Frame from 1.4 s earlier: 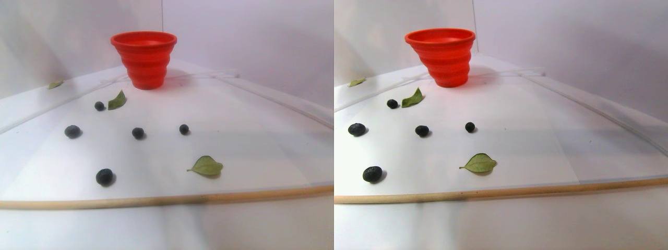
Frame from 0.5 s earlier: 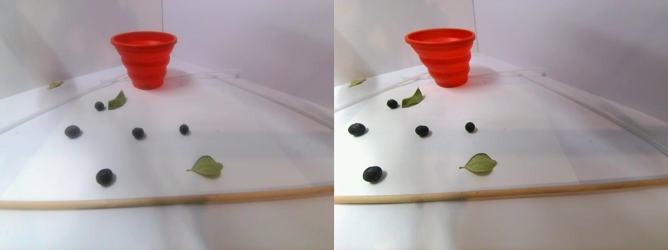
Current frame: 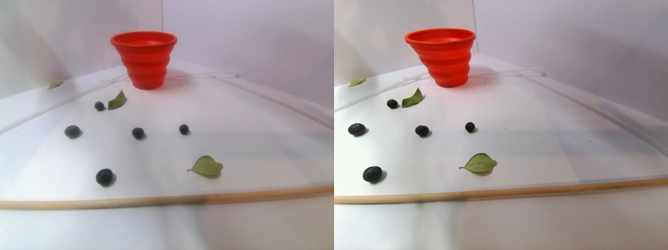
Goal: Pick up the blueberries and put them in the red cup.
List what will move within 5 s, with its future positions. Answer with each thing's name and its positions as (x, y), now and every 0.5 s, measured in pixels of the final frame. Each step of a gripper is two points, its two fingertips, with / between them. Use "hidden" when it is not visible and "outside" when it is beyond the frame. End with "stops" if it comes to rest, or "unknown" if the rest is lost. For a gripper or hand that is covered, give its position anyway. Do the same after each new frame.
black gripper with pink tips: outside outside outside outside outside outside outside (167, 22)/(206, 13) (172, 65)/(212, 61) (179, 98)/(216, 96) (182, 115)/(218, 114)

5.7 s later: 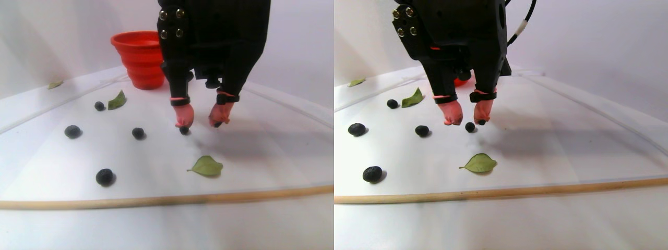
black gripper with pink tips: (186, 127)/(216, 126) (181, 129)/(207, 128) (175, 134)/(200, 132) (173, 136)/(196, 134) (173, 136)/(195, 134) (170, 131)/(191, 130) (169, 126)/(191, 125) (170, 126)/(192, 124) (170, 128)/(192, 126) stops

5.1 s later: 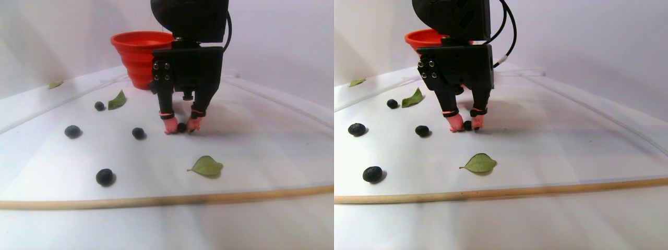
small blueberry: (182, 128) (182, 128) (179, 119) (174, 105) (171, 87) (166, 73) (160, 61) (154, 48) (147, 34) (143, 29) hidden
black gripper with pink tips: (173, 132)/(191, 131) (174, 132)/(191, 131) (171, 123)/(187, 122) (166, 108)/(183, 108) (162, 90)/(181, 90) (157, 76)/(177, 76) (151, 64)/(170, 64) (145, 51)/(163, 50) (139, 36)/(156, 36) (134, 31)/(151, 31) (130, 33)/(149, 33)

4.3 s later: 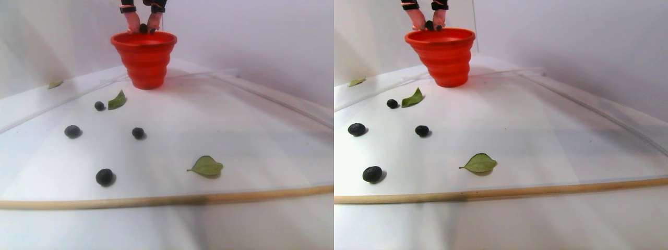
black gripper with pink tips: (136, 30)/(151, 30) (132, 32)/(150, 32) (128, 34)/(148, 34) (123, 34)/(147, 34) (117, 24)/(145, 25) (116, 37)/(146, 37) (119, 65)/(151, 65) (122, 94)/(155, 93) (126, 118)/(158, 117) (127, 126)/(158, 124) (128, 134)/(157, 131)

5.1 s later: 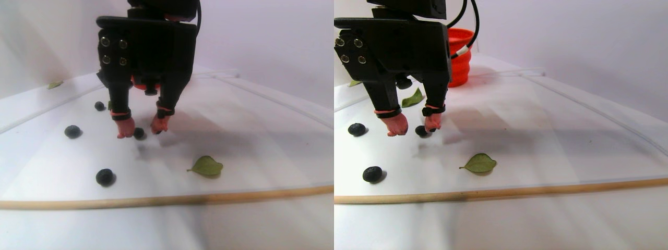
medium blueberry: (138, 133) (138, 133) (138, 133) (138, 133) (138, 133) (138, 131) (139, 125) (139, 119) (138, 109) (134, 92) (129, 75)
black gripper with pink tips: (128, 135)/(157, 132) (126, 133)/(152, 131) (124, 132)/(149, 129) (124, 134)/(149, 131) (124, 136)/(149, 132) (125, 135)/(149, 131) (127, 129)/(150, 126) (129, 122)/(150, 120) (128, 112)/(149, 110) (123, 95)/(145, 94) (118, 77)/(141, 77)

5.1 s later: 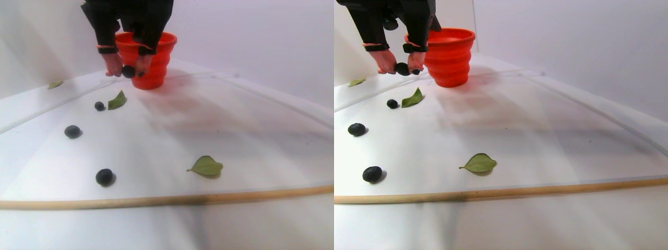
medium blueberry: (128, 72) (133, 55) (138, 40) (142, 32) hidden hidden hidden hidden hidden hidden hidden
black gripper with pink tips: (117, 74)/(140, 74) (123, 57)/(144, 58) (129, 42)/(148, 43) (133, 33)/(150, 33) (132, 28)/(150, 28) (120, 31)/(141, 32) (102, 37)/(126, 40) (88, 32)/(116, 35) (75, 47)/(106, 50) (62, 61)/(96, 64) (51, 73)/(89, 75)

